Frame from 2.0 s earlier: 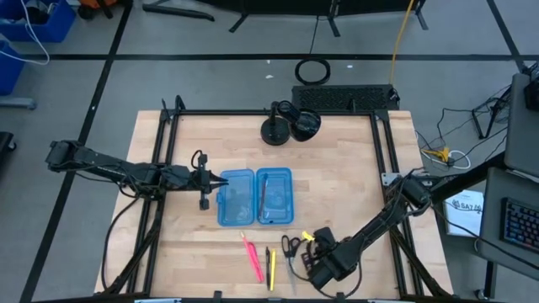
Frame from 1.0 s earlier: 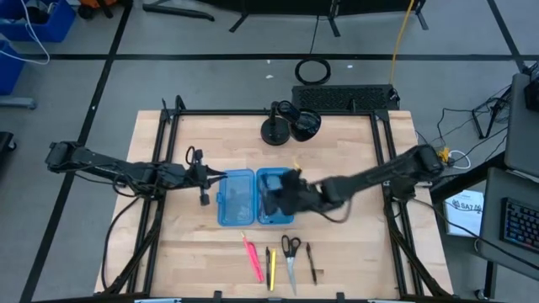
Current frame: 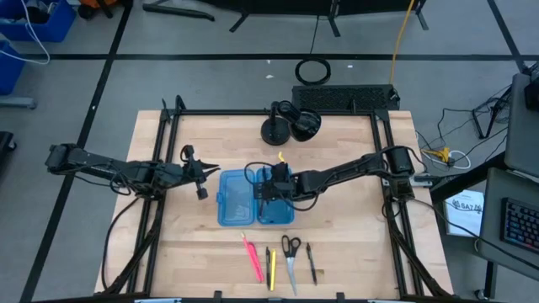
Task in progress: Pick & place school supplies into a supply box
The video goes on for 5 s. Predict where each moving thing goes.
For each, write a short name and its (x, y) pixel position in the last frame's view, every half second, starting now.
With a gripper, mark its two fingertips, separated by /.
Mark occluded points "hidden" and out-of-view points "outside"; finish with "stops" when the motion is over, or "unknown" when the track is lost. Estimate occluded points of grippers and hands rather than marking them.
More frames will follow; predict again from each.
robot's left gripper: (219, 165)/(220, 167) (219, 165)/(220, 167) (219, 163)/(219, 165) (219, 163)/(219, 165) (219, 163)/(219, 165) (219, 164)/(220, 166) (219, 165)/(220, 167) (225, 168)/(226, 170) (225, 169)/(226, 171) (224, 166)/(224, 168) (210, 172)/(210, 172)
robot's right gripper: (263, 186)/(264, 186) (266, 187)/(267, 187) (267, 188)/(268, 188) (267, 191)/(268, 191) (265, 195)/(266, 195) (262, 193)/(269, 193) (265, 189)/(268, 185) (302, 196)/(302, 196) (318, 183)/(318, 183) (321, 171)/(321, 171) (331, 182)/(331, 182)

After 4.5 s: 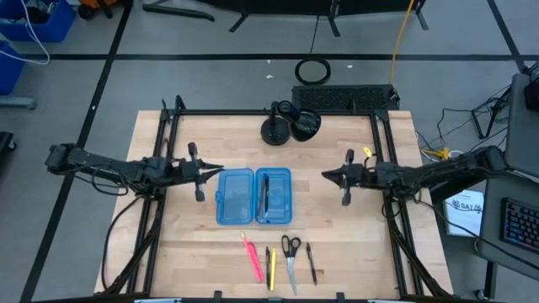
robot's left gripper: (224, 166)/(224, 168) (210, 172)/(210, 172) (215, 185)/(215, 186) (211, 186)/(211, 186) (214, 175)/(214, 176) (232, 186)/(232, 186) (246, 226)/(246, 226) (248, 265)/(249, 265) (248, 264)/(248, 264) (245, 259)/(251, 260) (242, 256)/(252, 256)
robot's right gripper: (321, 171)/(321, 171) (331, 182)/(331, 182) (332, 186)/(332, 186) (334, 177)/(334, 177) stops

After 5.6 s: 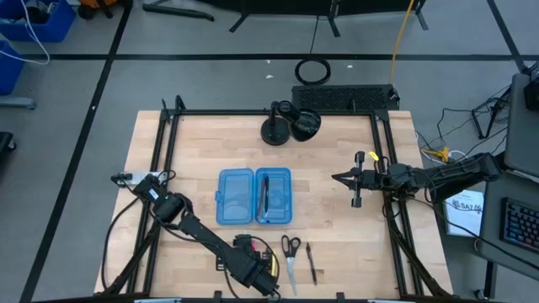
pink mechanical pencil: hidden hidden (248, 252) (247, 254) (246, 256) (253, 234) (262, 206) (268, 184) (264, 188) (260, 192) (259, 194)
robot's left gripper: (239, 257)/(249, 257) (238, 260)/(248, 262) (243, 263)/(248, 264) (246, 260)/(246, 261) (244, 264)/(244, 264) (256, 256)/(257, 256) (269, 205)/(270, 206) (263, 191)/(263, 191) (260, 191)/(260, 191) (256, 195)/(257, 195) (255, 197)/(258, 197)

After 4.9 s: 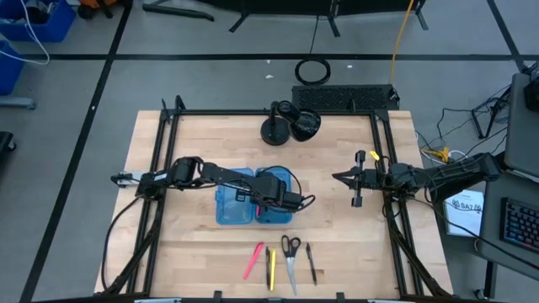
pink highlighter: (253, 261) (253, 261) (253, 261) (253, 261) (253, 261) (253, 261) (253, 261) (253, 261) (257, 259) (269, 236) (277, 198)
robot's left gripper: (256, 195)/(258, 196) (253, 195)/(258, 196) (260, 202)/(265, 204) (247, 265)/(251, 268) (248, 266)/(252, 269) (250, 263)/(256, 269) (243, 263)/(258, 279) (245, 266)/(253, 275) (253, 266)/(255, 267) (269, 246)/(270, 247) (278, 204)/(279, 204)

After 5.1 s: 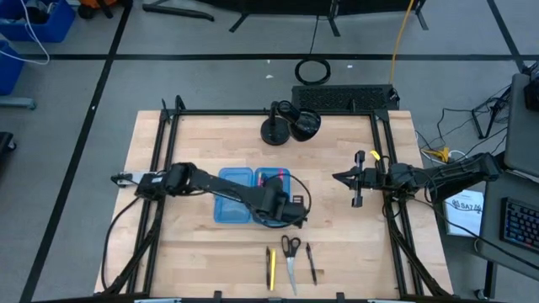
pink highlighter: (279, 189) hidden hidden hidden hidden (267, 193) stops
robot's left gripper: (278, 199)/(279, 199) (268, 197)/(269, 197) (266, 198)/(267, 199) (265, 199)/(269, 199) (266, 195)/(275, 197) (280, 226)/(286, 234) (272, 270)/(275, 277) (293, 265)/(293, 265) (254, 231)/(254, 231) (231, 240)/(231, 240) (220, 235)/(220, 235)
robot's right gripper: (333, 174)/(333, 174) (333, 175)/(333, 175) (333, 174)/(333, 174) (333, 174)/(333, 174) (333, 174)/(333, 174) (333, 174)/(333, 174) (334, 173)/(334, 173) (333, 184)/(333, 184) stops

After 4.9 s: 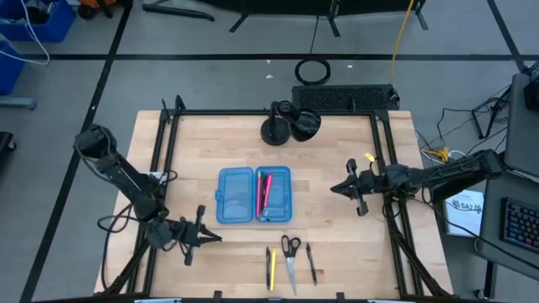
robot's left gripper: (222, 241)/(222, 241) (199, 218)/(199, 218) (192, 195)/(192, 195) (205, 207)/(205, 207) (214, 190)/(213, 191) (214, 188)/(214, 190) (214, 191)/(214, 192) stops
robot's right gripper: (331, 188)/(331, 188) (334, 184)/(334, 184) (327, 186)/(327, 186) (319, 183)/(319, 183) (312, 209)/(312, 209) (309, 268)/(309, 268) (313, 263)/(313, 263) (307, 267)/(317, 263) (317, 272)/(326, 267) (326, 265)/(328, 263) (323, 262)/(324, 261)

